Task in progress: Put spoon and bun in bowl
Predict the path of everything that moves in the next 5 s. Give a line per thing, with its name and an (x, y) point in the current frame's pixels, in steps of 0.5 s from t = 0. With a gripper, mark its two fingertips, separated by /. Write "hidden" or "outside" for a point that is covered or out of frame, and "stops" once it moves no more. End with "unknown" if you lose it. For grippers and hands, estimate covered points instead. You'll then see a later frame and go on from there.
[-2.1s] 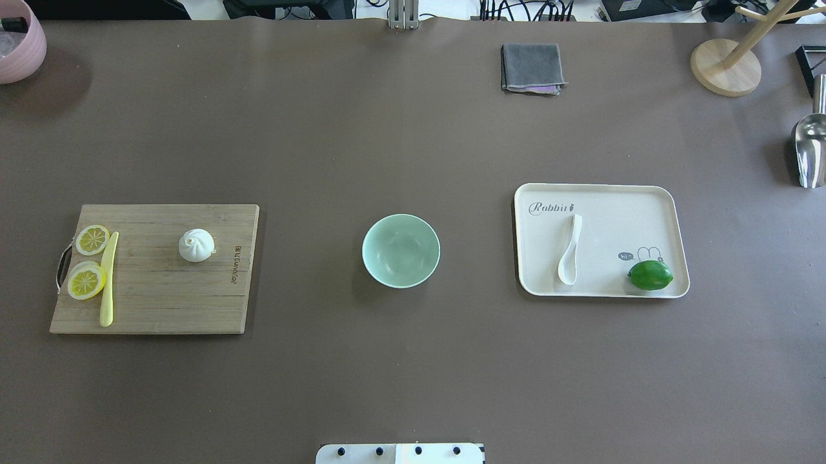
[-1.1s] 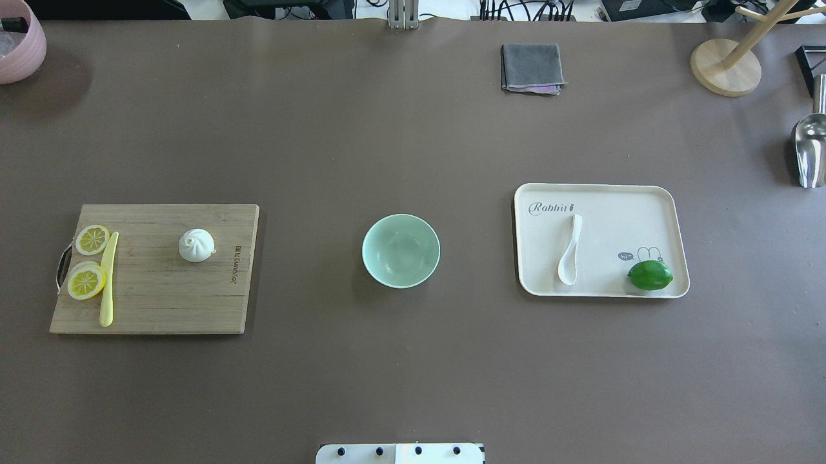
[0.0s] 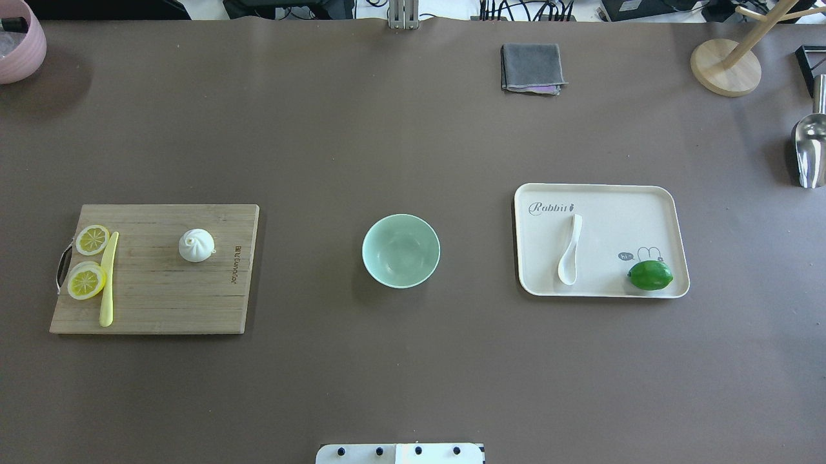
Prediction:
white ceramic spoon: (570, 251) (570, 251) (570, 251) (570, 251) (570, 251) (570, 251) (570, 251) (570, 251) (570, 252) (539, 241) (476, 225)
robot's left gripper: outside outside outside outside/(35, 172) (49, 156)/(95, 165) (83, 161)/(129, 168) (86, 161)/(132, 168) (92, 157)/(138, 164) (92, 157)/(139, 164) (93, 159)/(139, 165) (136, 187)/(183, 191)
robot's right gripper: outside outside outside (726, 193)/(762, 190) (614, 211)/(654, 211) (564, 244)/(605, 249) (552, 244)/(589, 252) (554, 238)/(587, 247) (564, 242)/(577, 246) (539, 230)/(546, 233) (474, 208)/(481, 212)

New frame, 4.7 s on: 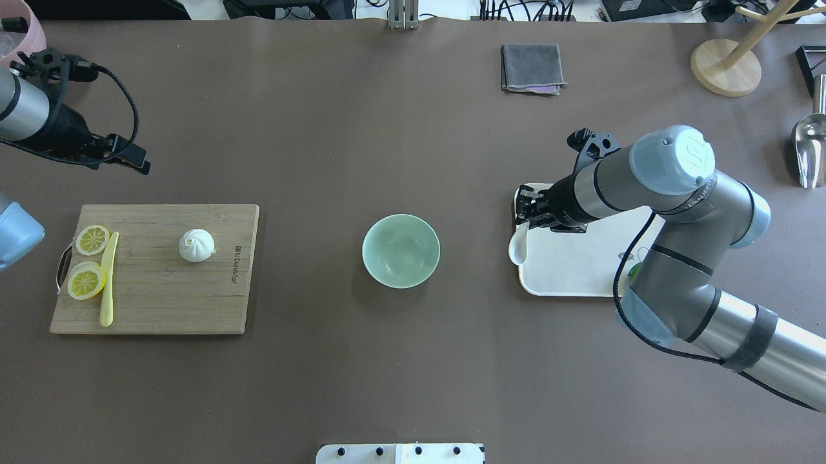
white ceramic spoon: (520, 233) (455, 221) (422, 222) (413, 228) (409, 236) (407, 242) stops
white steamed bun: (196, 245) (196, 245) (196, 245) (208, 244) (294, 239) (372, 236) (378, 244) (384, 252) stops
robot's left gripper: (101, 164)/(147, 169) (151, 202)/(195, 206) (180, 236)/(212, 241) (203, 240)/(210, 242) (279, 223)/(286, 223) (380, 233)/(387, 232) (342, 238)/(385, 237) (151, 161)/(196, 168) outside outside outside
robot's right gripper: (517, 220)/(524, 224) (455, 203)/(462, 208) (425, 203)/(433, 208) (416, 209)/(423, 214) (432, 196)/(458, 213) (530, 181)/(573, 205) (582, 182)/(626, 204) (696, 186)/(742, 196) (816, 192)/outside outside outside

